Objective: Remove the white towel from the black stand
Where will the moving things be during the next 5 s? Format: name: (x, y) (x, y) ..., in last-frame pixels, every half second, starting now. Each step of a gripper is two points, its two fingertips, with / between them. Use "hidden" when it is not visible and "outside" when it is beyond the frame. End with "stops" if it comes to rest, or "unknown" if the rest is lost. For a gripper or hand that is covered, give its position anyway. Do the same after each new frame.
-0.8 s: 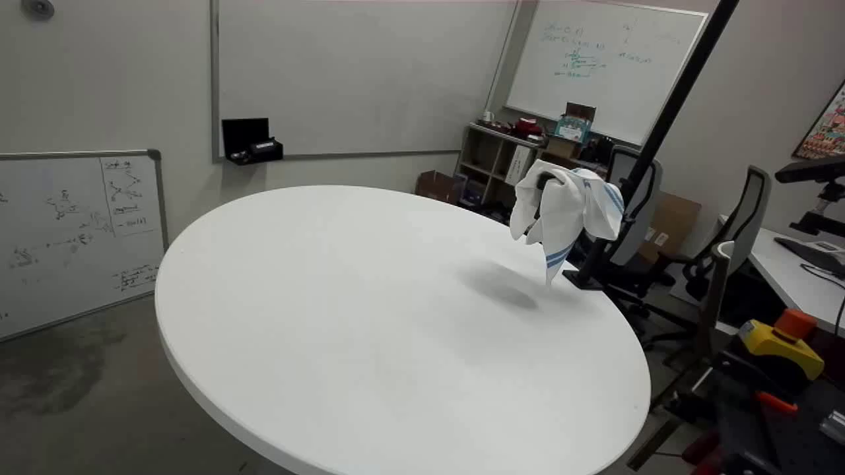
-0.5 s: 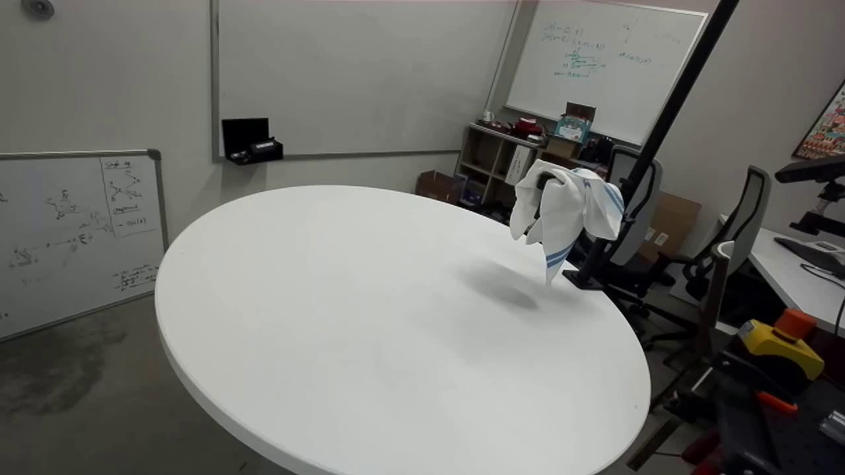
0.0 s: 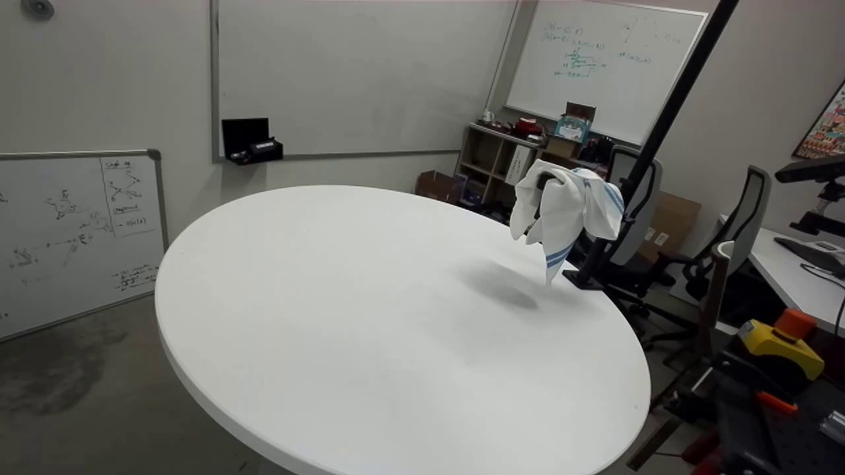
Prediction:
gripper: outside (730, 20)/outside (680, 70)/(631, 59) (675, 113)/(621, 110) (655, 133)/(604, 128) (620, 144)/(572, 136) (618, 158)/(571, 150) (618, 166)/(571, 160) (611, 174)/(565, 169) (593, 176)/(568, 173) (580, 177)/(579, 176)

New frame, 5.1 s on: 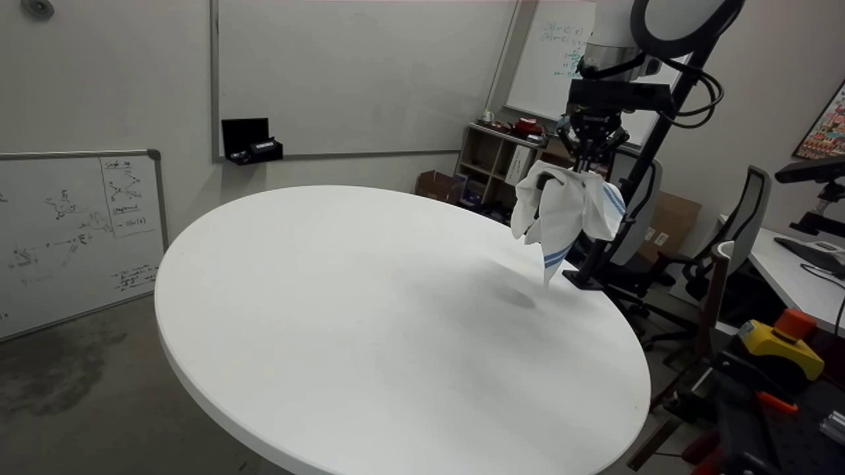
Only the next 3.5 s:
white towel with blue stripes: (565, 210) (568, 161) (548, 87) (595, 145) (595, 204) (587, 256) (564, 294) (541, 331)
gripper: (579, 176)/(578, 176) (566, 110)/(565, 110) (576, 24)/(575, 24) (635, 68)/(634, 68) (628, 145)/(628, 145) (606, 185)/(597, 186) (615, 183)/(580, 188) (620, 172)/(573, 177)

